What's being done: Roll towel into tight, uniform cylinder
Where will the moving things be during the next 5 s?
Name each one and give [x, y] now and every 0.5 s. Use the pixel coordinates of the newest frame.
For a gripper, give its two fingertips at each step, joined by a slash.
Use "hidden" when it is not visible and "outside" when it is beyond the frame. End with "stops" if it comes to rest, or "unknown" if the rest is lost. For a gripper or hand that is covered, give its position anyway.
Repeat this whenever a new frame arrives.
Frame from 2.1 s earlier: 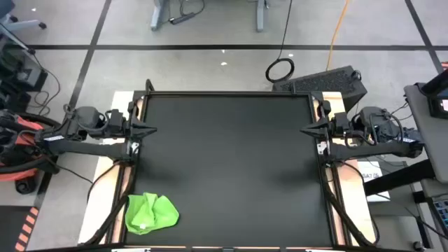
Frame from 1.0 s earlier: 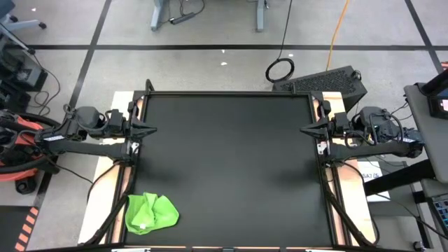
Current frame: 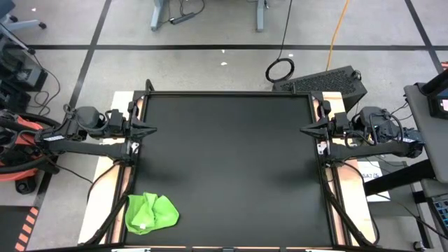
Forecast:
right gripper: [300, 129]/[300, 130] [300, 129]/[300, 130] [300, 129]/[300, 130] [300, 129]/[300, 130] [300, 129]/[300, 130] [300, 129]/[300, 130] [300, 129]/[300, 130] [300, 129]/[300, 130] [292, 129]/[292, 133] [259, 134]/[261, 148] [227, 158]/[231, 174]

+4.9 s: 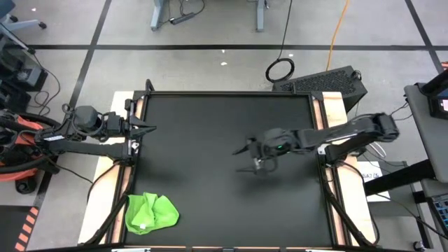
left gripper: [157, 127]/[157, 128] [157, 127]/[157, 128] [157, 127]/[157, 128] [157, 127]/[157, 128] [157, 127]/[157, 128] [157, 127]/[157, 128] [157, 127]/[157, 128] [157, 127]/[157, 128] [156, 126]/[156, 128] [156, 126]/[156, 127] [165, 151]/[161, 157]
right gripper: [232, 154]/[236, 171] [208, 173]/[213, 189] [189, 186]/[195, 202] [180, 195]/[186, 210] [177, 203]/[182, 218] [175, 211]/[181, 226] [176, 211]/[181, 224] [177, 212]/[180, 220] [177, 212]/[179, 217] [178, 213]/[178, 215] [179, 209]/[182, 215]

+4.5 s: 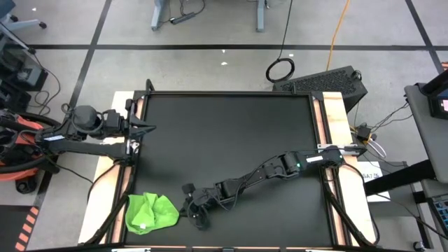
green towel: [150, 213] [150, 213] [150, 213] [150, 213] [155, 215] [162, 216] [165, 211] [167, 205] [195, 201] [208, 173] [220, 144]
left gripper: [156, 126]/[156, 127] [165, 151]/[161, 157] [173, 176]/[166, 186] [173, 199]/[162, 210] [172, 210]/[166, 215] [177, 210]/[175, 212] [179, 200]/[176, 205] [178, 185]/[173, 196] [174, 170]/[172, 182] [176, 167]/[178, 179] [183, 163]/[187, 173]
right gripper: [178, 213]/[178, 215] [179, 209]/[182, 215] [180, 205]/[185, 216] [181, 204]/[186, 217] [181, 205]/[186, 218] [183, 207]/[187, 218] [184, 207]/[187, 216] [187, 205]/[189, 209] [192, 190]/[193, 193] [207, 151]/[208, 153] [218, 124]/[219, 126]

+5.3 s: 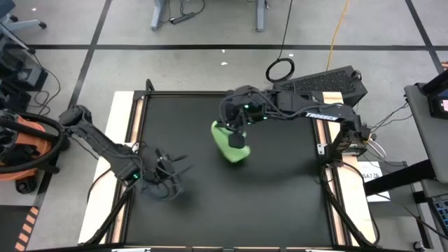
green towel: [230, 141] [228, 142] [225, 143] [225, 157] [225, 182] [219, 175] [219, 175] [218, 174] [218, 174] [217, 173] [216, 171]
left gripper: [188, 155]/[193, 165] [196, 151]/[199, 158] [203, 147]/[206, 151] [206, 150]/[207, 152] [201, 161]/[202, 163] [200, 160]/[201, 163] [201, 171]/[203, 175] [201, 181]/[204, 187] [202, 190]/[205, 196] [204, 189]/[207, 193] [207, 184]/[209, 186]
right gripper: [215, 125]/[216, 127] [221, 130]/[222, 132] [227, 135]/[227, 137] [235, 147]/[236, 149] [243, 165]/[243, 167] [236, 167]/[237, 170] [234, 180]/[236, 185] [233, 193]/[236, 200] [231, 202]/[235, 210] [229, 198]/[232, 202] [226, 192]/[228, 195]

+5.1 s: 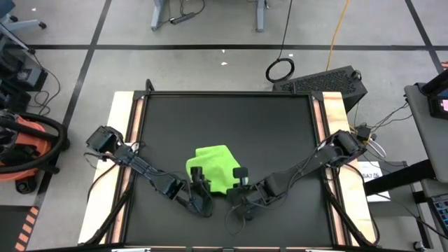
green towel: [215, 169] [217, 164] [222, 171] [224, 172] [228, 173] [232, 179] [234, 182] [234, 182] [233, 181] [232, 179] [231, 177]
left gripper: [208, 181]/[210, 182] [206, 166]/[208, 167] [205, 156]/[207, 157] [205, 157]/[209, 164] [210, 163]/[215, 176] [222, 167]/[223, 183] [234, 161]/[231, 175] [240, 160]/[236, 169] [240, 163]/[238, 166] [230, 162]/[229, 164] [219, 160]/[219, 161]
right gripper: [225, 191]/[227, 193] [231, 173]/[232, 175] [237, 162]/[238, 165] [245, 163]/[245, 166] [250, 169]/[251, 176] [253, 192]/[256, 203] [255, 201]/[259, 210] [255, 202]/[258, 208] [254, 200]/[255, 203] [258, 192]/[259, 194] [263, 182]/[263, 184]

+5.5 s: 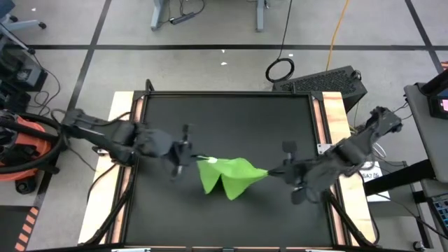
green towel: [230, 175] [232, 188] [234, 198] [237, 200] [233, 198] [234, 189] [238, 178] [239, 174] [239, 174] [239, 175] [239, 178]
left gripper: [208, 157]/[208, 159] [192, 173]/[192, 175] [195, 182]/[195, 184] [198, 185]/[198, 188] [202, 177]/[202, 179] [216, 159]/[216, 161] [226, 143]/[225, 148] [224, 151]/[220, 161] [217, 179]/[213, 188] [212, 183]/[210, 187] [211, 179]/[210, 182]
right gripper: [268, 172]/[268, 174] [279, 183]/[279, 185] [282, 195]/[283, 197] [284, 202]/[285, 205] [281, 190]/[281, 192] [268, 165]/[269, 167] [261, 147]/[261, 152] [261, 156]/[263, 167] [258, 186]/[261, 195] [252, 205]/[254, 210] [246, 212]/[248, 215]

